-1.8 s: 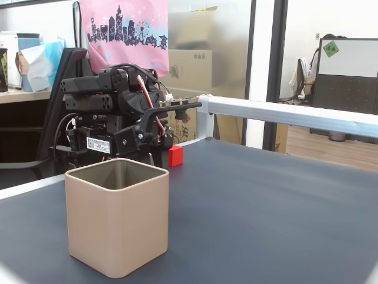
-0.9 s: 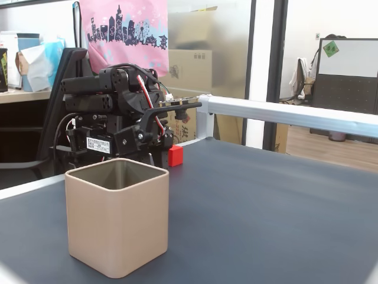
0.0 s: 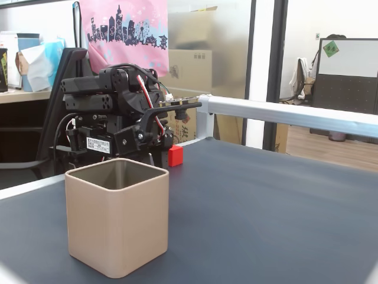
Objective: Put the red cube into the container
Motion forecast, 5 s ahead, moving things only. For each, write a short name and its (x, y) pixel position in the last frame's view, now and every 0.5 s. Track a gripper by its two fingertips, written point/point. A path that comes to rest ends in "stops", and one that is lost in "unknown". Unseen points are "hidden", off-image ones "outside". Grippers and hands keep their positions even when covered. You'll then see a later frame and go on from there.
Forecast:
black robot gripper: (157, 193)/(165, 191) (158, 193)/(166, 190) (163, 188)/(171, 186) (182, 166)/(188, 163) (201, 144)/(205, 141) (193, 139)/(184, 134) (186, 134)/(164, 126) (178, 139)/(151, 129) (176, 149)/(149, 139) (178, 154)/(151, 144) (179, 156)/(160, 148)

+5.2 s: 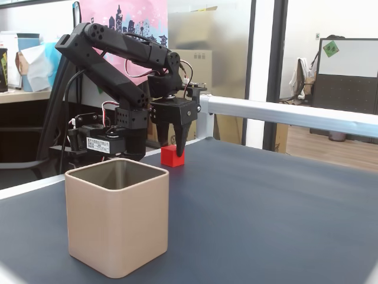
red cube: (172, 156) (173, 156) (225, 135) (206, 120) (149, 125) (118, 141) (114, 150) hidden hidden hidden hidden
black robot gripper: (180, 157)/(165, 150) (180, 157)/(166, 150) (225, 136)/(223, 130) (199, 119)/(211, 113) (134, 123)/(165, 118) (99, 139)/(138, 137) (96, 149)/(144, 147) (99, 149)/(168, 140) (102, 149)/(191, 132) (106, 151)/(197, 132) (141, 134)/(162, 137)

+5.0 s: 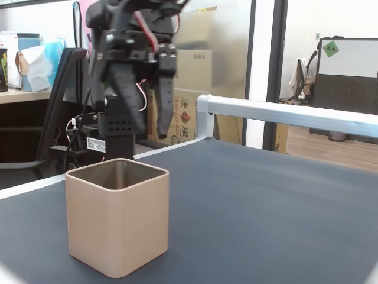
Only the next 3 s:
black robot gripper: (141, 134)/(162, 137) (216, 136)/(221, 134) (184, 181)/(191, 179) (166, 193)/(174, 191) (160, 194)/(168, 192) stops

